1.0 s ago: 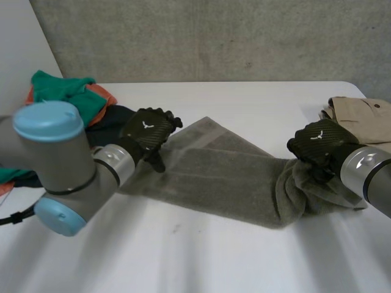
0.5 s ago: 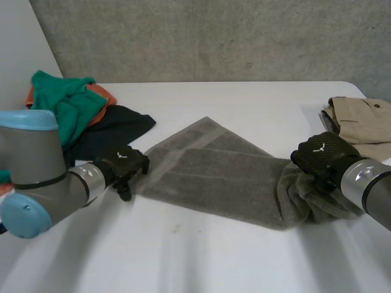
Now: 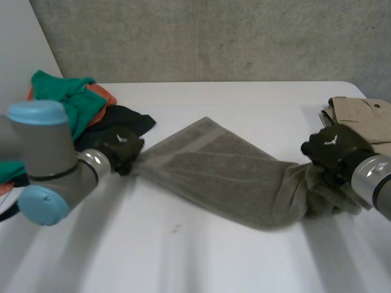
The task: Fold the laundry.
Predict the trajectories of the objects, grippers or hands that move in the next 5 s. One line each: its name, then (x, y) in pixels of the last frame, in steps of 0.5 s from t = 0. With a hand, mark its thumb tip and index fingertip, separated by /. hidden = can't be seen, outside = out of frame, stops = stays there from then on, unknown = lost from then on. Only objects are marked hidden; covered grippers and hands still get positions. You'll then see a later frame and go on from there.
gray towel: (241, 175) (231, 176) (223, 173) (213, 162) (214, 163) (225, 149) (236, 44) (217, 134) (217, 135) (215, 142) (225, 175)
left robot hand: (125, 173)/(136, 159) (124, 169)/(132, 156) (124, 154)/(130, 141) (130, 115)/(136, 98) (129, 119)/(133, 103) (117, 167)/(124, 155) outside (119, 148)/(126, 133) (115, 143)/(121, 127) (104, 161)/(111, 147) (100, 192)/(109, 179)
right robot hand: (328, 181)/(315, 165) (318, 138)/(308, 103) (315, 122)/(306, 69) (282, 196)/(272, 151) (283, 185)/(278, 161) (327, 162)/(313, 150) outside (300, 166)/(289, 151) (304, 172)/(299, 148) (322, 168)/(314, 156) (342, 182)/(327, 170)

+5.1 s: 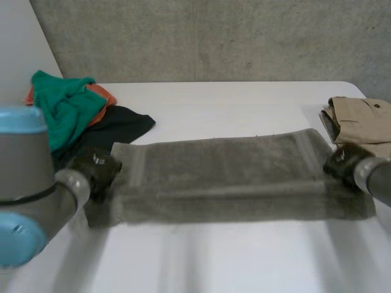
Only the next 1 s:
gray towel: (228, 183) (203, 35) (208, 134)
left robot hand: (99, 199)/(109, 186) (73, 18)/(73, 3) (103, 169)/(111, 155)
right robot hand: (346, 186)/(329, 173) (359, 18)/(358, 6) (325, 152)/(315, 140)

